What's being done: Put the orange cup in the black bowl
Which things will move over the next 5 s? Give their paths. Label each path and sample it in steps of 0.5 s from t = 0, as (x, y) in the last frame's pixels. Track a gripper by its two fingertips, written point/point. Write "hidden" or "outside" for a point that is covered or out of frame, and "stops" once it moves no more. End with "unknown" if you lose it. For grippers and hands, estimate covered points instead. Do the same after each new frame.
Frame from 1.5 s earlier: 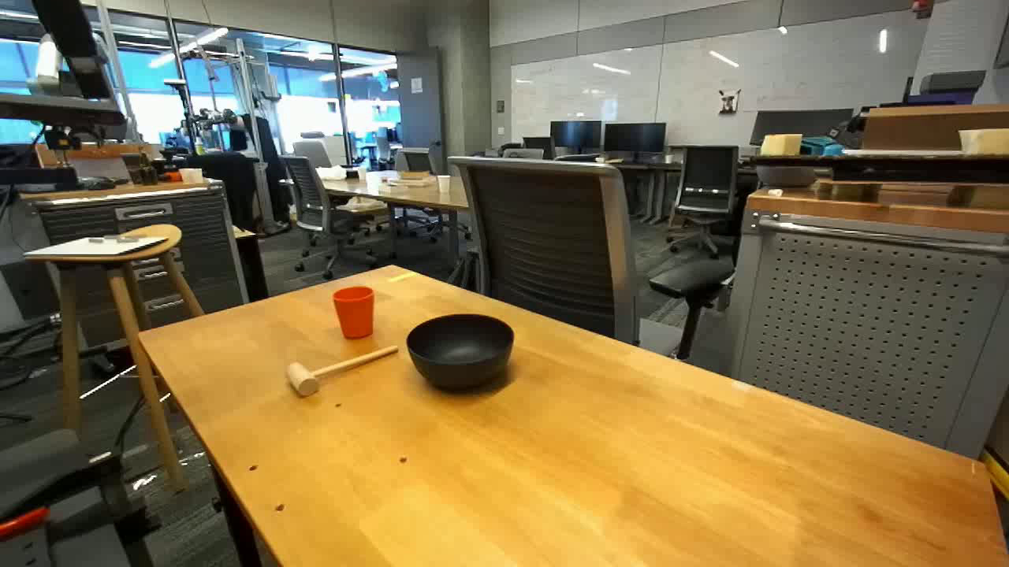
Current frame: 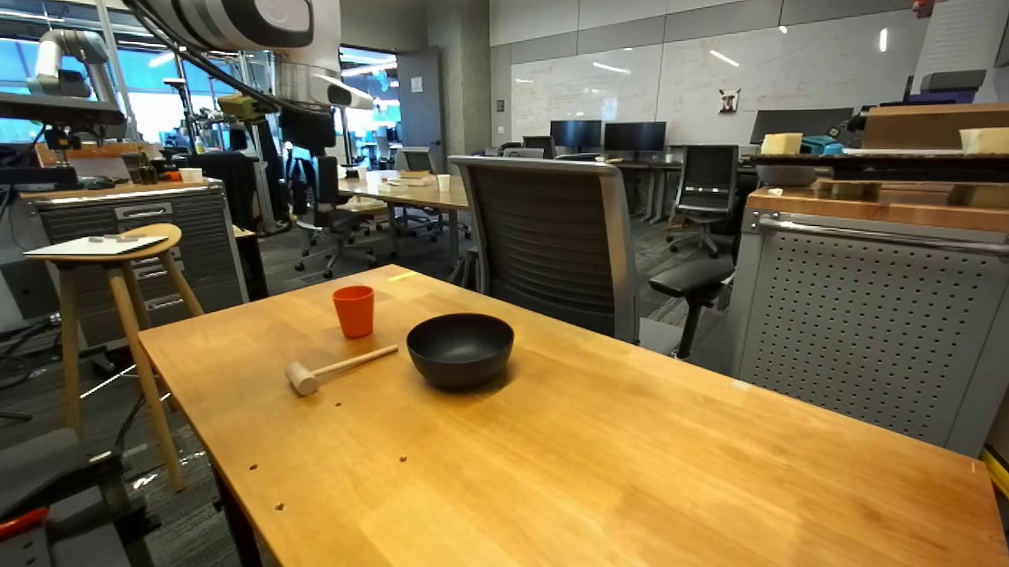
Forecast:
orange cup: (355, 312) (355, 312) (355, 312) (350, 312) (350, 312) (350, 312) (355, 306) (368, 288) (397, 255) (437, 269) (459, 299)
gripper: (322, 227)/(302, 216) (367, 277)/(346, 266) (389, 300)/(370, 288) (369, 298)/(361, 288) (359, 296)/(347, 277) (355, 314)/(343, 296) (344, 320)/(339, 312) (360, 301)/(359, 300) (397, 250)/(397, 249) (428, 269)/(429, 268) (447, 307)/(449, 305)

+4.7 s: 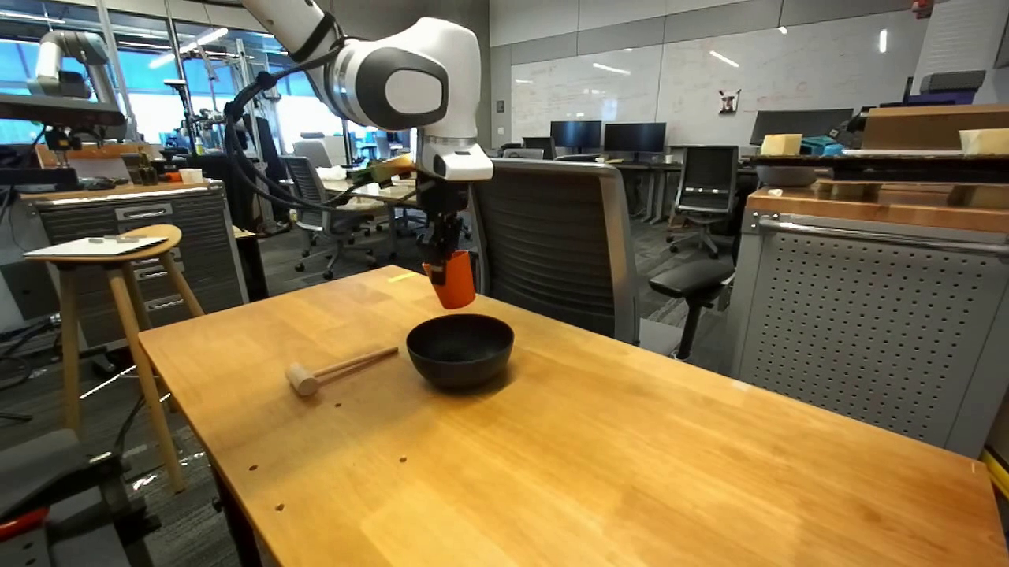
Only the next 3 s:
orange cup: (451, 280) (457, 308) (432, 332) (396, 334) stops
black bowl: (460, 350) (459, 348) (445, 343) (413, 343) stops
gripper: (439, 284)/(440, 282) (441, 315)/(443, 313) (412, 336)/(421, 324) (355, 328)/(370, 301) (324, 287)/(328, 264) (257, 183)/(246, 180) (185, 79)/(167, 100)

